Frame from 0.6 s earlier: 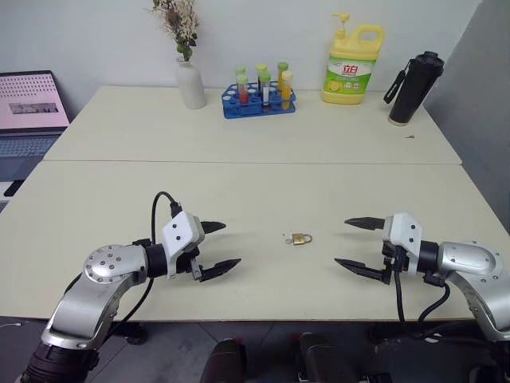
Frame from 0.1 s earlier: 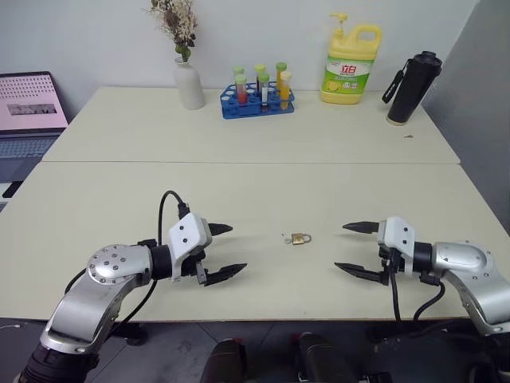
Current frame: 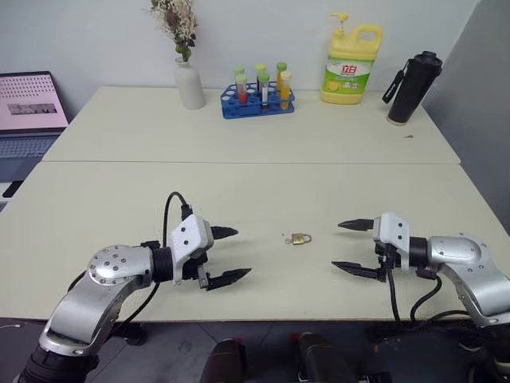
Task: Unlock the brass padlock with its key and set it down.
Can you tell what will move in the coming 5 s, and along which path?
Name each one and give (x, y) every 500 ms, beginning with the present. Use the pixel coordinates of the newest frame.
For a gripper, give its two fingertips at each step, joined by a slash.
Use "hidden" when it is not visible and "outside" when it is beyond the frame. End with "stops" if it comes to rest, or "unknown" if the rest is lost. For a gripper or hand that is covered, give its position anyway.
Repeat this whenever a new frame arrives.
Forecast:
brass padlock: (301, 239) (301, 239) (301, 238) (303, 233) (315, 214) (311, 205) (308, 205) (305, 206) stops
small silver key: (289, 241) (289, 241) (289, 241) (291, 234) (303, 214) (298, 205) (295, 206) (292, 207) stops
left gripper: (238, 232)/(252, 269) (237, 238)/(249, 277) (236, 243)/(247, 283) (237, 237)/(249, 274) (257, 206)/(272, 240) (281, 190)/(294, 217) (288, 199)/(294, 214) (295, 207)/(295, 211) (296, 207)/(295, 209) (295, 205)/(295, 209) (292, 202)/(295, 213)
right gripper: (337, 225)/(331, 263) (315, 223)/(312, 258) (298, 224)/(296, 252) (299, 228)/(299, 240) (312, 207)/(314, 220) (308, 198)/(309, 211) (305, 198)/(306, 211) (303, 199)/(303, 211) stops

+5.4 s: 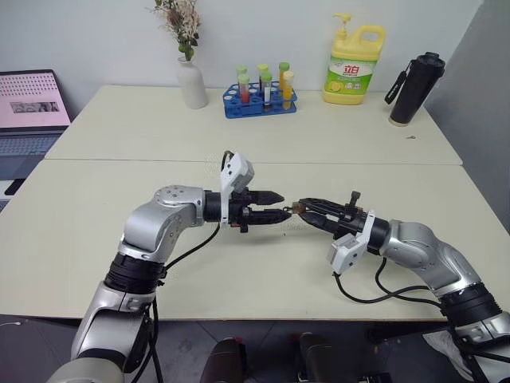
brass padlock: (302, 208) (302, 209) (302, 208) (302, 208) (302, 210) (303, 217) (303, 222) (302, 227) (302, 227) (302, 228) (298, 227)
left gripper: (284, 199)/(292, 215) (297, 199)/(301, 218) (300, 204)/(301, 211) (298, 204)/(300, 211) (297, 206)/(299, 214) (299, 212)/(301, 221) (299, 217)/(301, 227) (298, 222)/(300, 232) (298, 221)/(300, 231) (298, 220)/(300, 231) (292, 220)/(296, 228)
right gripper: (299, 200)/(299, 214) (298, 201)/(300, 215) (298, 201)/(300, 215) (309, 198)/(305, 219) (322, 199)/(313, 222) (313, 213)/(312, 220) (311, 217)/(312, 220) (308, 219)/(309, 222) (307, 227)/(308, 229) (307, 227)/(308, 231) (328, 231)/(326, 242)

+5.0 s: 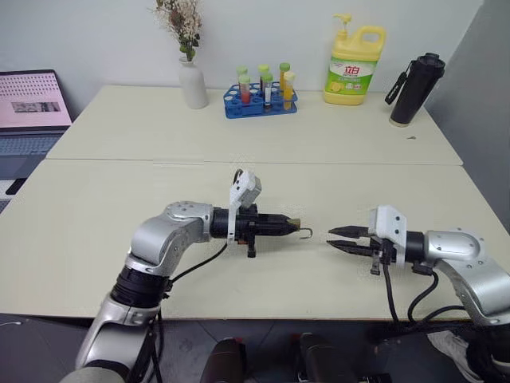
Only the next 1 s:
brass padlock: (298, 227) (304, 239) (300, 239)
left gripper: (292, 220)/(296, 228) (299, 235)/(302, 240) (296, 235)/(300, 240)
right gripper: (328, 231)/(326, 242) (320, 229)/(312, 269) (327, 228)/(317, 266)

